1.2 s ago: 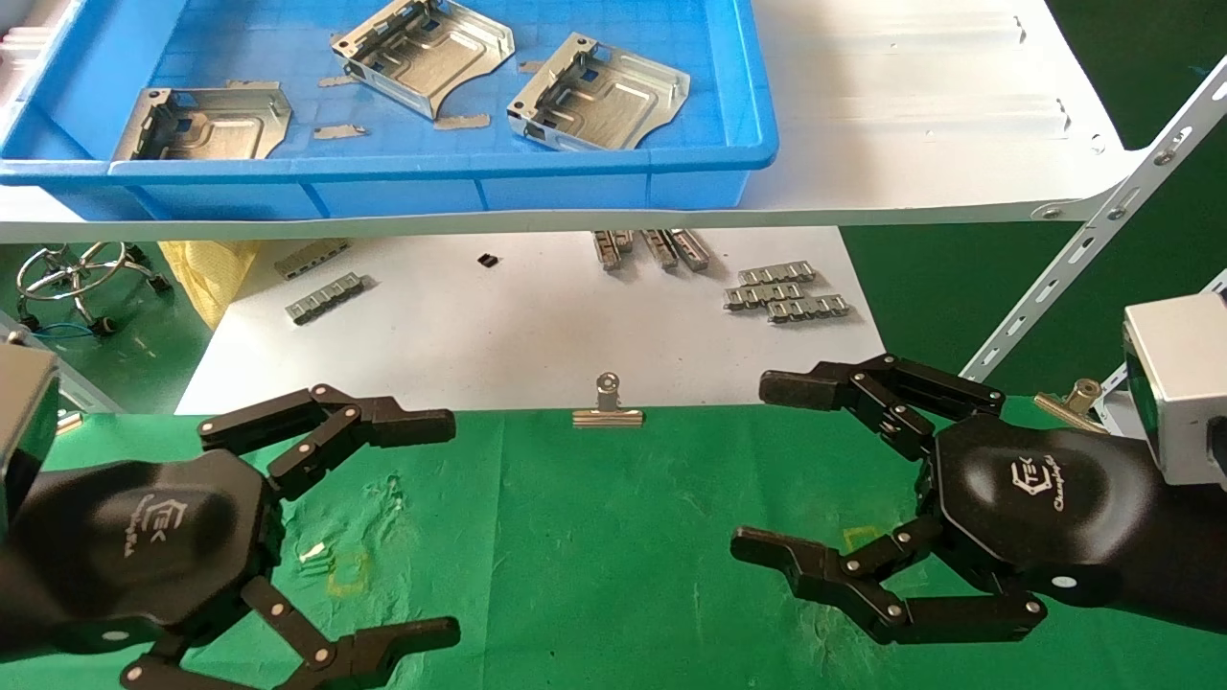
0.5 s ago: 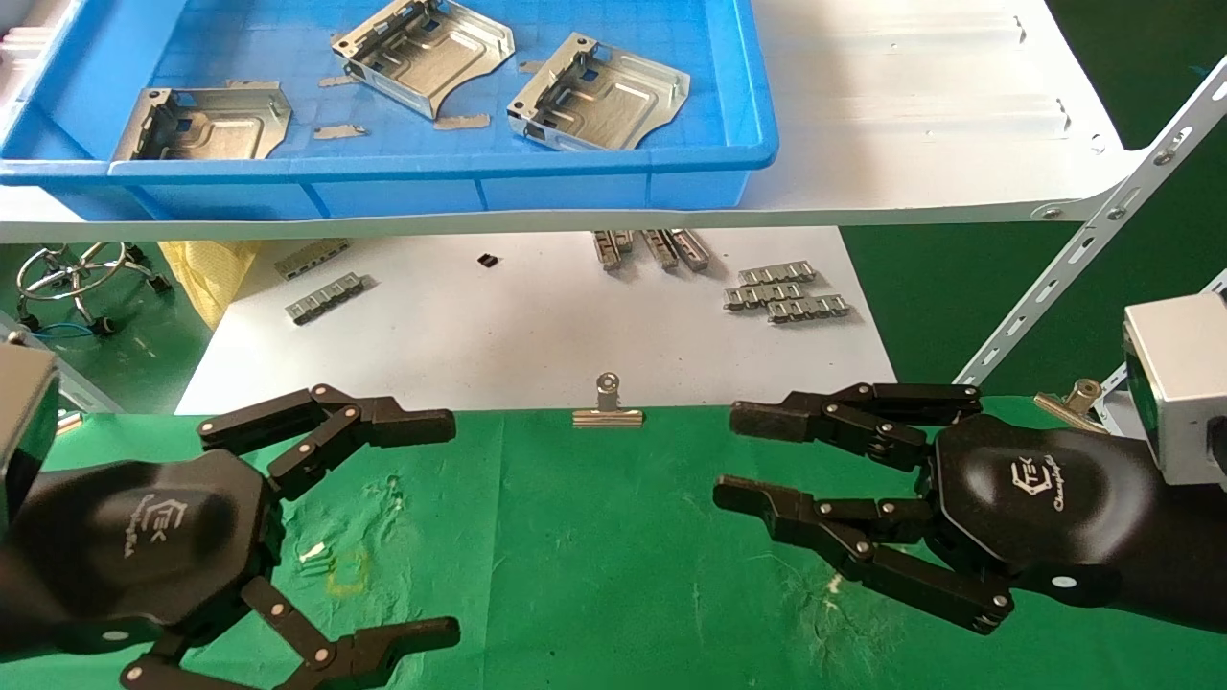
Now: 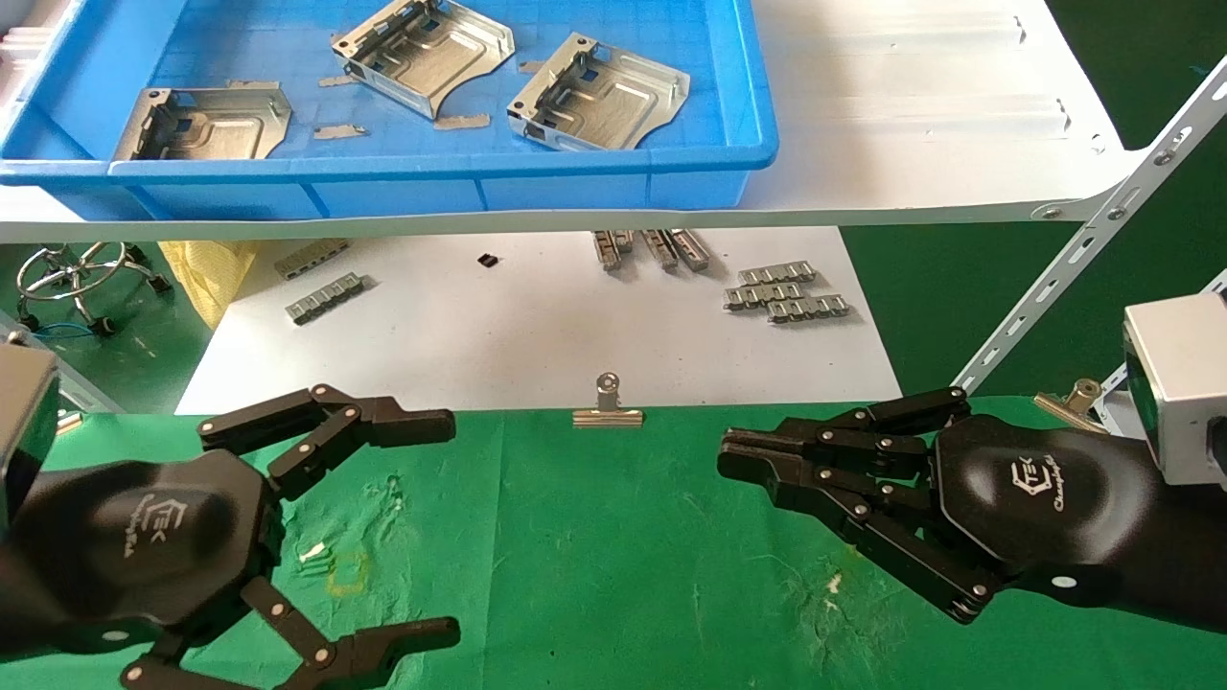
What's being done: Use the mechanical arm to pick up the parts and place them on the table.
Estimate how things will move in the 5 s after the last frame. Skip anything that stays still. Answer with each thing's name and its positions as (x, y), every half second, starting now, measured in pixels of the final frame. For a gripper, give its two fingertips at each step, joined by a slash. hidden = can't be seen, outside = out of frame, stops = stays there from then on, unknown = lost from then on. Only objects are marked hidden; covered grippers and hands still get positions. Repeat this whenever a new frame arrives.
stamped metal bracket: (424, 52) (424, 52) (424, 52) (425, 52) (426, 52) (418, 36) (399, 40) (383, 242) (366, 443) (363, 525) (366, 557)
robot's left gripper: (452, 569)/(447, 403) (486, 115)/(434, 14) outside (430, 17)/outside (422, 25)/outside outside outside (468, 48)/(462, 29) (414, 343)/(413, 327) (403, 464)/(403, 451) (387, 502)/(389, 482)
robot's right gripper: (783, 464)/(785, 444) (783, 457)/(783, 451) (783, 457)/(783, 451) (783, 463)/(785, 445) (787, 489)/(794, 424) (800, 518)/(810, 406) (808, 529)/(818, 400) stops

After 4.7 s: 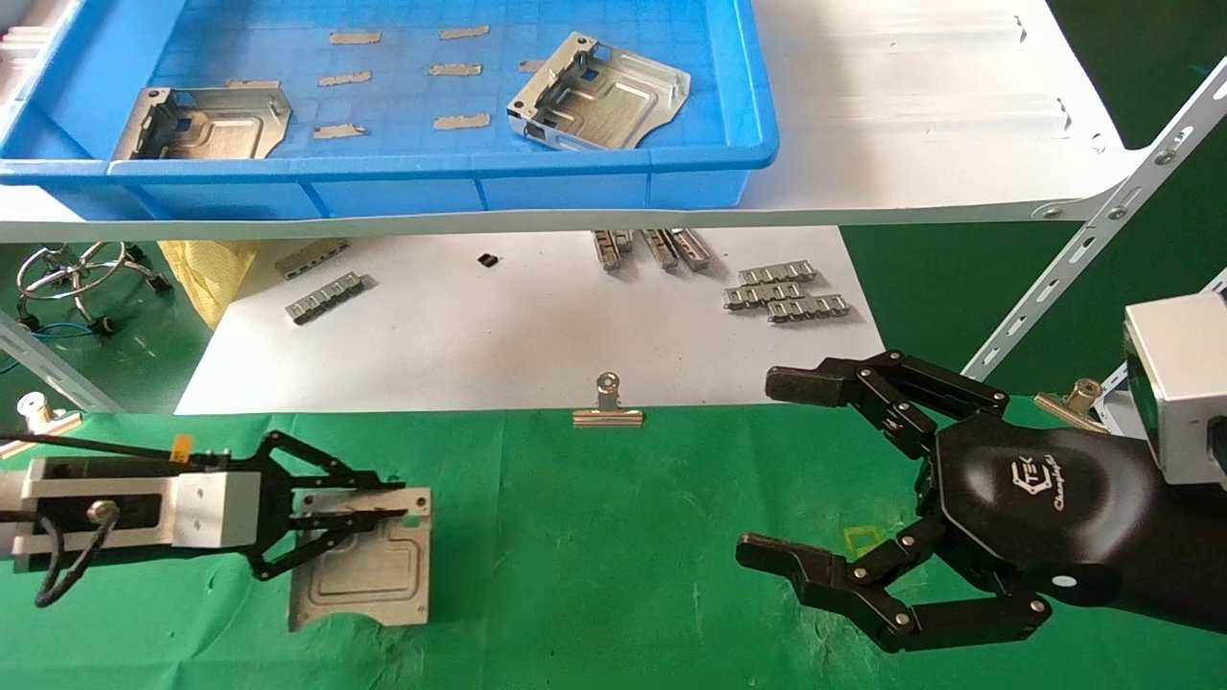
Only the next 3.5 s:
robot's left gripper: (395, 492)/(396, 478) (394, 493)/(394, 463) (398, 473)/(383, 411) (404, 475)/(383, 390) (419, 470)/(395, 372) (432, 487)/(412, 374) (445, 556)/(436, 411) (452, 630)/(452, 454)

